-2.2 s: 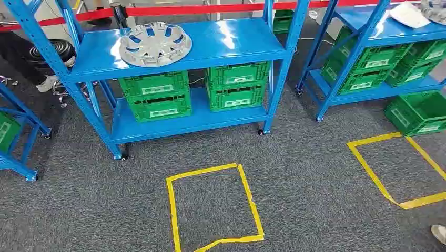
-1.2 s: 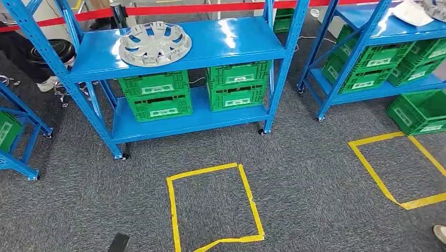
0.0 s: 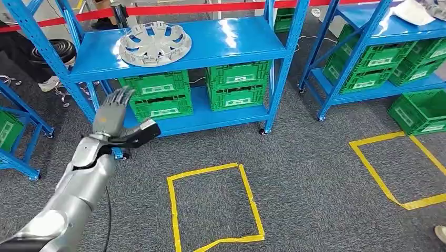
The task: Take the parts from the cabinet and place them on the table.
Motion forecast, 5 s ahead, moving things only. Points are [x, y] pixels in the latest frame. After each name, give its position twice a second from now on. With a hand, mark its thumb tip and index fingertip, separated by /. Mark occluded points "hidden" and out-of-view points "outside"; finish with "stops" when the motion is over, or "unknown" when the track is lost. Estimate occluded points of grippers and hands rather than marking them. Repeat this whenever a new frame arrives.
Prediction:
silver plastic hubcap: [155, 45] [155, 45] [155, 45] [152, 46] [148, 51] [145, 57] [156, 60] [153, 74] [151, 87] [147, 100] [143, 110]
left robot hand: [150, 120]/[135, 90] [150, 104]/[132, 70] [150, 87]/[130, 50] [151, 84]/[131, 46] [152, 87]/[133, 50] [152, 90]/[135, 55] [151, 91]/[132, 55] [153, 93]/[136, 56] [156, 94]/[140, 58] [159, 99]/[145, 63] [160, 108]/[150, 73]

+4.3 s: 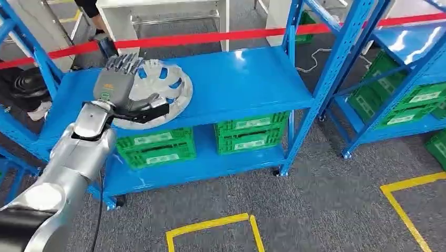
silver plastic hubcap: [149, 95] [145, 106] [140, 116] [138, 123] [139, 121] [139, 121] [141, 123] [142, 124] [140, 125] [138, 125] [131, 125]
left robot hand: [158, 95]/[143, 58] [159, 104]/[148, 69] [160, 114]/[152, 79] [161, 132]/[159, 99] [160, 146]/[163, 119] [160, 150]/[163, 124] [144, 150]/[147, 127] [137, 151]/[139, 139] stops

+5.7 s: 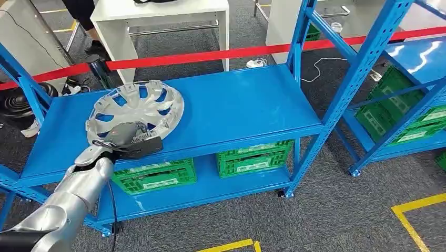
silver plastic hubcap: [135, 118] [136, 110] [135, 104] [136, 92] [128, 70] [131, 54] [142, 74] [157, 95] [165, 106] [164, 115] [167, 117]
left robot hand: [145, 142]/[147, 128] [145, 134]/[146, 118] [144, 131]/[146, 114] [143, 123]/[145, 104] [135, 107]/[138, 85] [128, 97]/[132, 74] [130, 114]/[136, 90] [136, 135]/[143, 110] [140, 151]/[148, 126] [141, 160]/[150, 135] [144, 161]/[153, 136]

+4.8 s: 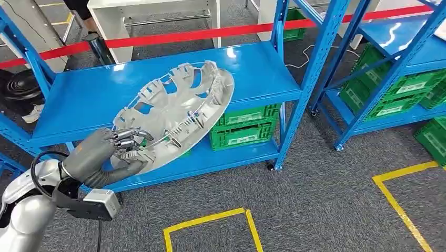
silver plastic hubcap: [172, 118] [165, 114] [177, 110] [167, 113] [171, 116] [172, 113] [168, 108] [165, 111] [165, 120] [164, 114] [164, 103]
left robot hand: [144, 164]/[153, 139] [145, 158]/[154, 133] [149, 154]/[158, 129] [147, 157]/[156, 132] [143, 161]/[154, 137] [144, 160]/[155, 135] [140, 155]/[150, 130] [135, 156]/[146, 132] [133, 160]/[146, 136] [133, 157]/[146, 133] [131, 147]/[143, 122]

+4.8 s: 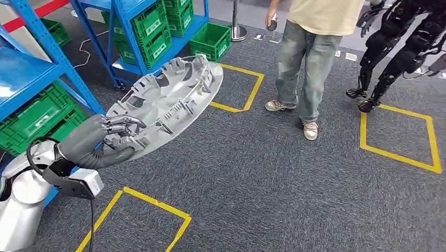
silver plastic hubcap: [163, 108] [166, 96] [168, 84] [162, 72] [155, 65] [162, 78] [162, 75] [162, 75] [157, 74] [152, 73] [148, 72]
left robot hand: [134, 150]/[146, 127] [126, 141]/[140, 115] [118, 131]/[134, 104] [112, 117]/[130, 90] [108, 104]/[128, 79] [105, 113]/[126, 90] [109, 110]/[130, 87] [109, 107]/[128, 85] [107, 107]/[126, 84] [105, 106]/[124, 83] [103, 105]/[121, 81]

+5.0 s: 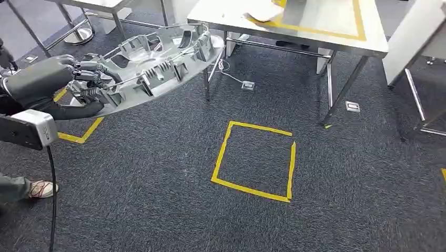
silver plastic hubcap: [148, 72] [149, 75] [138, 72] [135, 70] [133, 69] [128, 75] [125, 73] [123, 70] [104, 69] [73, 68] [50, 70]
left robot hand: [103, 105]/[121, 81] [93, 109]/[111, 84] [100, 106]/[116, 81] [95, 103]/[111, 80] [91, 103]/[108, 79] [82, 110]/[100, 86] [81, 109]/[98, 84] [74, 104]/[90, 78] outside outside outside

